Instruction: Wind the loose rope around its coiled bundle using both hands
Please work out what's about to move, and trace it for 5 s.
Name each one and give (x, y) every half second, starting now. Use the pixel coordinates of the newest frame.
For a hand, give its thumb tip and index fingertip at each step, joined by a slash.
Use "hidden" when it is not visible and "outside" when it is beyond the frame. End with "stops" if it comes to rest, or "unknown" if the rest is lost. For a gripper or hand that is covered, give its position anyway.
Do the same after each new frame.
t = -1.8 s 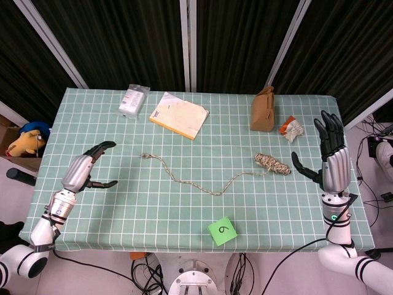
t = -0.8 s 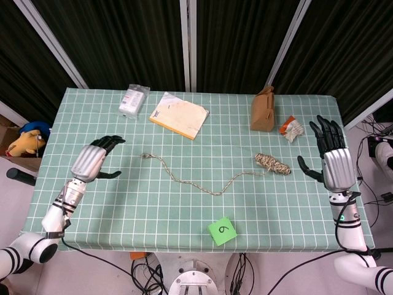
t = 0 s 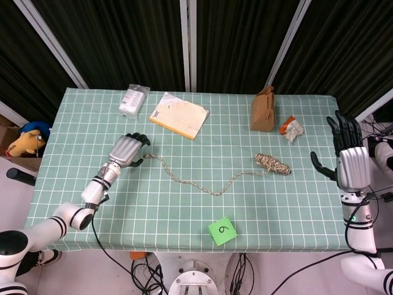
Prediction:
speckled rope with coiled bundle: (237, 174) (237, 174) (237, 174) (237, 174) (237, 174) (236, 173) (233, 171) (230, 168) (229, 167) stops
left robot hand: (143, 159)/(150, 144) (149, 159)/(154, 149) (150, 156)/(153, 151) (150, 155)/(151, 152) (149, 156)/(150, 152) (141, 156)/(142, 152) (132, 157)/(131, 153) (122, 157)/(120, 154) stops
right robot hand: (313, 152)/(328, 117) (315, 152)/(331, 118) (320, 151)/(335, 117) (319, 151)/(334, 117) (319, 151)/(333, 119) (309, 159)/(317, 127) (300, 169)/(302, 138) (289, 176)/(288, 151) (281, 175)/(281, 159) (278, 173)/(278, 162) (275, 170)/(276, 160)

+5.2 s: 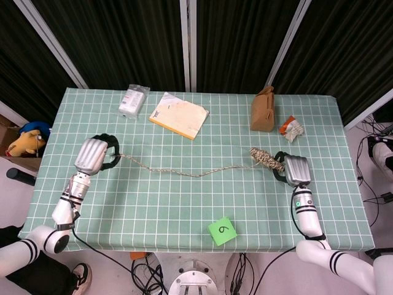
speckled rope with coiled bundle: (226, 165) (225, 154) (212, 143) (192, 135) (187, 143) (190, 145) (193, 140) (202, 134) (213, 127) (219, 124) (214, 123)
left robot hand: (119, 156)/(117, 153) (115, 151)/(113, 147) (114, 142)/(111, 138) (144, 132)/(141, 129) (189, 116)/(186, 111) (213, 87)/(209, 83) (161, 69)/(157, 65) (123, 76)/(119, 72) (104, 92)/(100, 89) (98, 105)/(95, 102) (118, 121)/(114, 118)
right robot hand: (274, 169)/(275, 159) (271, 158)/(273, 147) (243, 142)/(247, 130) (214, 137)/(214, 126) (198, 147)/(197, 135) (191, 156)/(189, 143) (205, 159)/(203, 145) (222, 158)/(223, 141) (238, 148)/(241, 130) (245, 141)/(250, 125) (236, 135)/(240, 120)

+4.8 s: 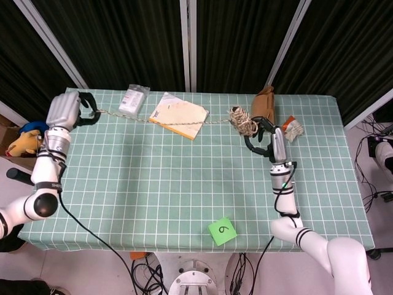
speckled rope with coiled bundle: (220, 122) (205, 124) (192, 125) (182, 134) (190, 140) (209, 133) (223, 122) (218, 115) (201, 109) (189, 113) (184, 121)
left robot hand: (99, 114)/(95, 111) (146, 132)/(143, 128) (179, 132)/(177, 127) (189, 110)/(186, 105) (170, 92)/(166, 89) (150, 97)/(146, 94) (137, 106)/(133, 103) (133, 117)/(129, 115) (149, 125)/(146, 121) (171, 124)/(168, 119) (195, 121)/(192, 116)
right robot hand: (247, 136)/(251, 121) (220, 133)/(223, 118) (203, 134)/(204, 116) (194, 143)/(194, 124) (204, 154)/(203, 134) (223, 152)/(224, 132) (237, 141)/(242, 123) (232, 131)/(237, 114) (213, 124)/(217, 107) (200, 125)/(202, 108) (189, 133)/(190, 116)

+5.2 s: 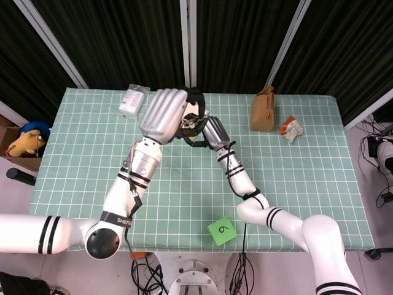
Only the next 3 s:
speckled rope with coiled bundle: (184, 125) (170, 145) (180, 151) (190, 147) (196, 136) (203, 131) (211, 125)
left robot hand: (204, 120)/(201, 115) (207, 93)/(203, 90) (180, 94)/(177, 90) (163, 105)/(161, 101) (158, 116)/(155, 112) (141, 119)/(139, 106) (128, 109)/(119, 93)
right robot hand: (185, 137)/(185, 120) (180, 156)/(176, 138) (192, 164)/(188, 145) (204, 161)/(202, 140) (211, 150)/(211, 130) (221, 142)/(223, 124) (231, 137)/(233, 119)

